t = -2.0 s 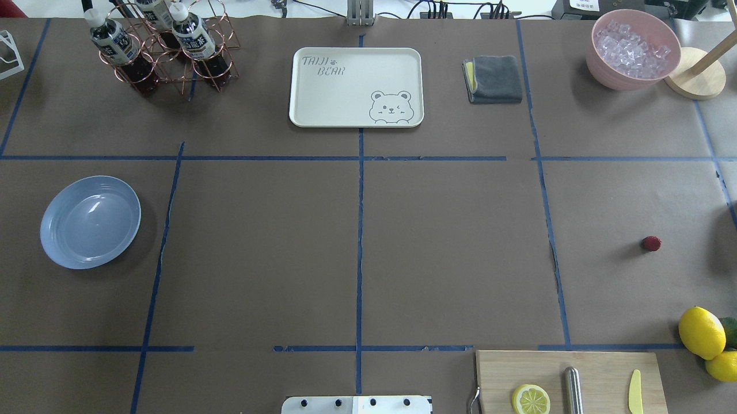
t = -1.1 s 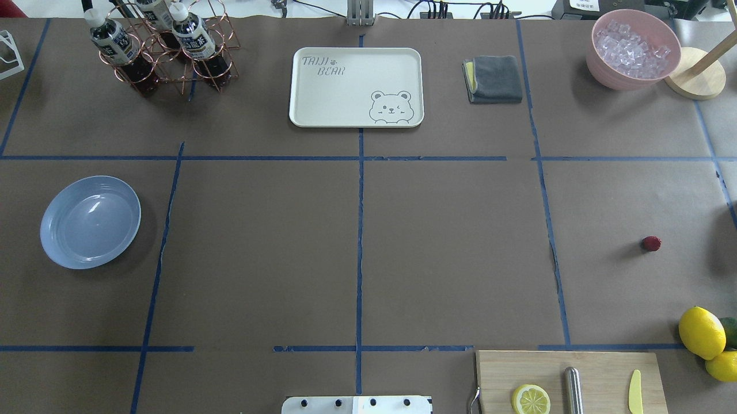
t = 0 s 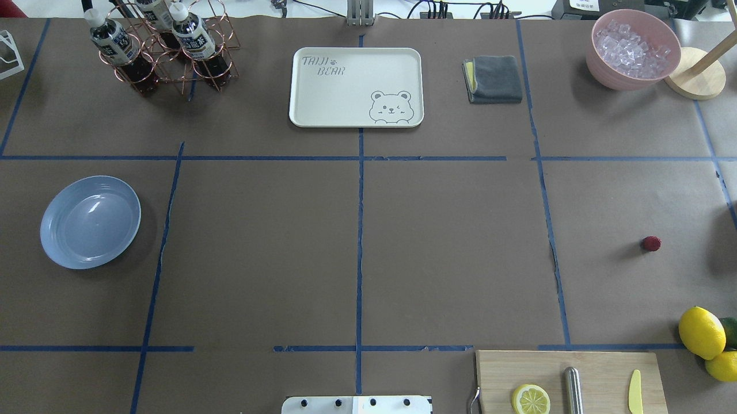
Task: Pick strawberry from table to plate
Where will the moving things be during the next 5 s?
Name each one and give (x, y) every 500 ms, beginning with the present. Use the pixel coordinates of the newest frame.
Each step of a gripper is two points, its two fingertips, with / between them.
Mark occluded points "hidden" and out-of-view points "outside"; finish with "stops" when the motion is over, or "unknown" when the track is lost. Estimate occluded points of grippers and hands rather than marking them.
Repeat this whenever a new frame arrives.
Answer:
blue plate: (91, 222) (91, 222) (91, 222) (91, 222) (100, 222) (158, 199) (292, 184) (353, 221) (359, 234) stops
robot's left gripper: outside outside (25, 184)/(45, 190) (44, 210)/(64, 215) (62, 215)/(67, 216) (116, 193)/(117, 193) (242, 180)/(244, 179) (309, 217)/(310, 217) (311, 226)/(320, 226) (268, 201)/(302, 204) (116, 102)/(159, 119)
robot's right gripper: outside outside outside outside outside outside outside outside outside outside (701, 118)/outside

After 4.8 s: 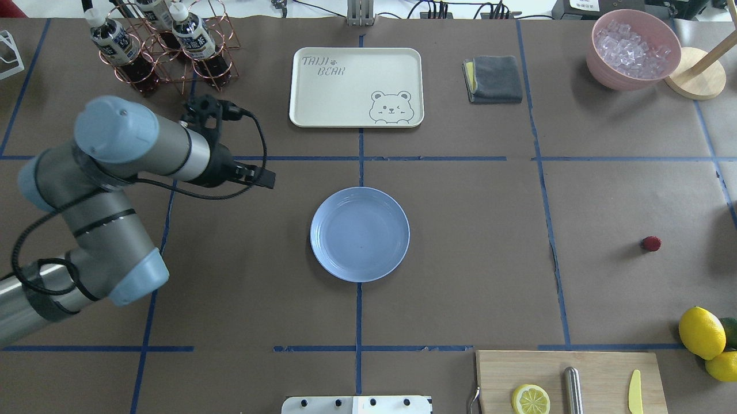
small red strawberry: (651, 244) (651, 244) (651, 244) (651, 244) (651, 244) (651, 244) (651, 244) (651, 244) (565, 217) hidden hidden
robot's left gripper: (183, 140)/(223, 152) outside/(31, 80) outside outside outside stops
robot's right gripper: outside (649, 123)/(690, 110) (633, 129)/(673, 115) (623, 164)/(664, 151) (624, 213)/(662, 200) (634, 236)/(669, 221) (637, 247)/(663, 236) (633, 248)/(646, 242) (532, 210)/(545, 206) (402, 207)/(417, 205) (357, 230)/(372, 228)

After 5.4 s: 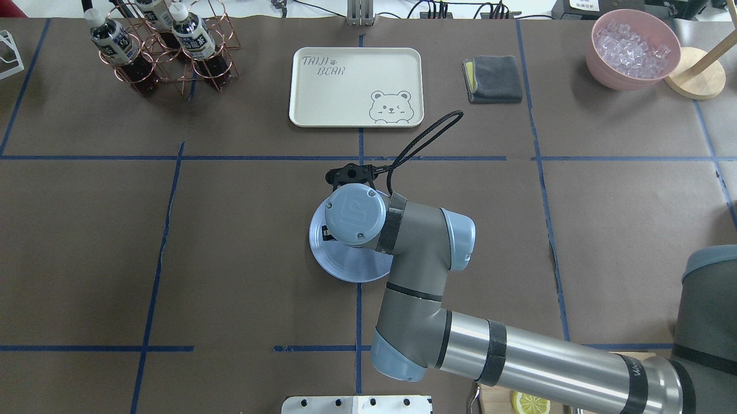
robot's right gripper: (353, 235)/(368, 233) (341, 229)/(377, 224) (385, 182)/(429, 175) (544, 130)/(584, 113) (736, 119)/outside outside outside stops

